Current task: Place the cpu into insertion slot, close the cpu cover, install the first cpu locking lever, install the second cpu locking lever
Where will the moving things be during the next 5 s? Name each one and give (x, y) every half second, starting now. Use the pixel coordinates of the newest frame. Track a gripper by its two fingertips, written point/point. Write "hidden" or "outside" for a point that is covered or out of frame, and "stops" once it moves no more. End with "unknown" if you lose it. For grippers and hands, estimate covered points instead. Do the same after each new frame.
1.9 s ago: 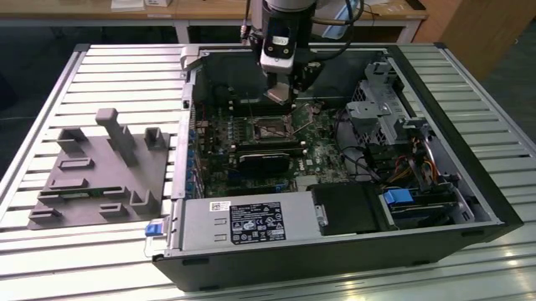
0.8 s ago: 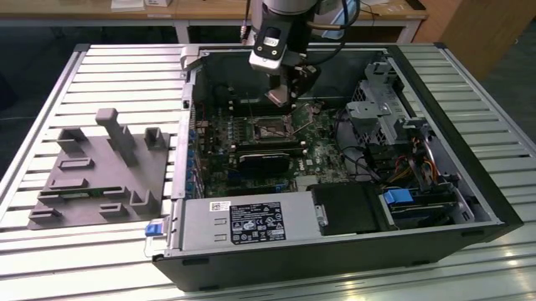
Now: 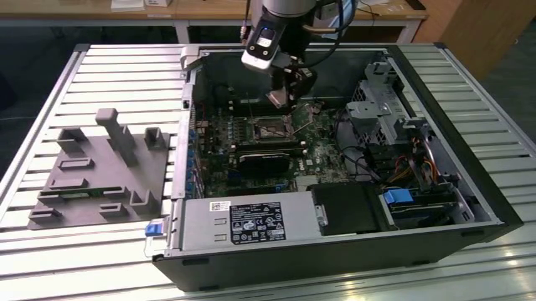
square silver CPU: (280, 98) (280, 99) (280, 100) (278, 102) (276, 104) (275, 106) (275, 109) (274, 111) (274, 113) stops
gripper: (289, 111)/(278, 96) (289, 112)/(279, 97) (288, 114)/(280, 99) (287, 116)/(280, 100) (284, 117)/(278, 102) (282, 120)/(277, 105) (281, 123)/(277, 107) (280, 125)/(277, 110) (280, 128)/(276, 112) stops

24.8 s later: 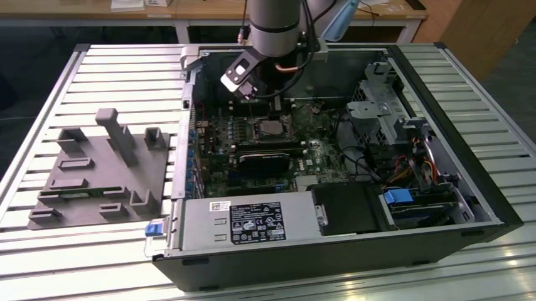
gripper: (274, 123)/(274, 123) (274, 120)/(274, 120) (275, 117)/(275, 117) (275, 115)/(275, 115) (275, 115)/(275, 115) (275, 115)/(275, 115) (276, 115)/(276, 115) (278, 115)/(278, 115) stops

